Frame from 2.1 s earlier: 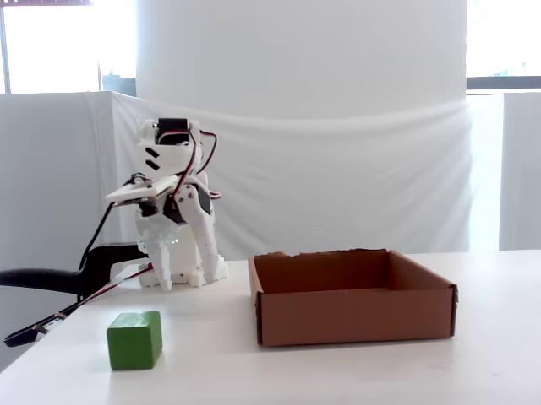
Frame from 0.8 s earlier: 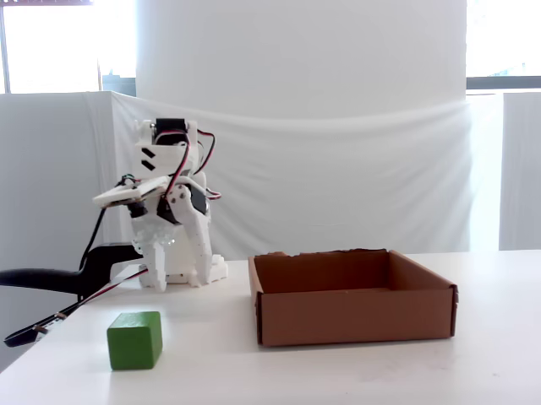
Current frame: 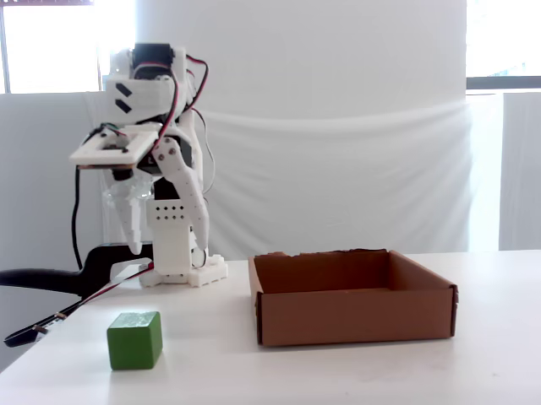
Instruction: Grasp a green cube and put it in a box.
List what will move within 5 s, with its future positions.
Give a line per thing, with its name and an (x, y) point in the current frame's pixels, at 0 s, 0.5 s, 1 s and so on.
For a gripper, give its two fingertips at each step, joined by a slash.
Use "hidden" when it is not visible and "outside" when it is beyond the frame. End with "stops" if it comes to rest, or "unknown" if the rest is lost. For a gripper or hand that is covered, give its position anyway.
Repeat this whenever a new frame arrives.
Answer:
green cube: (134, 341) (134, 341) (134, 341) (134, 341) (135, 341) (136, 341) (138, 341) (138, 341) (139, 340) (157, 308) (228, 261)
white robot gripper: (136, 252)/(202, 248) (107, 285)/(179, 284) (99, 316)/(172, 315) (100, 341)/(169, 340) (106, 344)/(168, 344) (113, 343)/(166, 344) (112, 331)/(168, 333) (111, 343)/(170, 345) (114, 347)/(166, 350) (132, 316)/(185, 318) (204, 269)/(255, 269)

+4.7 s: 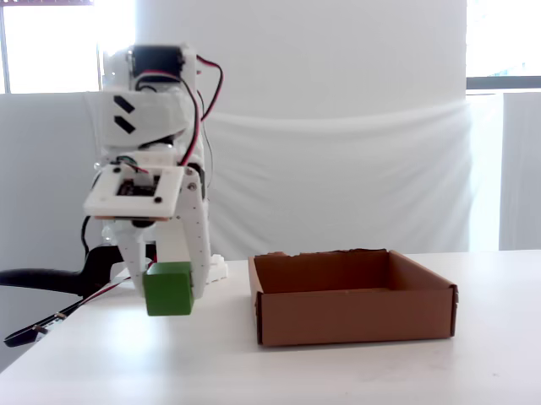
green cube: (168, 289) (267, 242) (302, 263) (322, 280) (321, 289) stops
white robot gripper: (143, 296)/(198, 297) (245, 251)/(293, 250) (282, 273)/(324, 270) (303, 291)/(343, 287) (293, 289)/(339, 285) (256, 235)/(315, 233) (222, 230)/(280, 230) (189, 259)/(237, 258) (157, 287)/(195, 287) (152, 293)/(188, 293) (155, 292)/(192, 291)

